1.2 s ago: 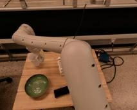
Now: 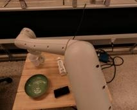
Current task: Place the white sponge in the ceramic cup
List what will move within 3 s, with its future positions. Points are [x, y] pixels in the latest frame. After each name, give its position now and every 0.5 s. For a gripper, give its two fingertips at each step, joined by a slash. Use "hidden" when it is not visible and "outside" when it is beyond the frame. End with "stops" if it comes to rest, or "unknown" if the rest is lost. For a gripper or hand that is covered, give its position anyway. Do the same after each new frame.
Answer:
white sponge: [39, 61] [38, 59] [37, 58] [35, 56] [32, 56] [32, 56] [33, 55]
robot's right gripper: [42, 58]/[41, 58] [41, 57]/[40, 57] [39, 55]/[39, 55] [38, 54]/[34, 53] [40, 54]/[28, 53] [40, 54]/[25, 53] [39, 54]/[27, 53]

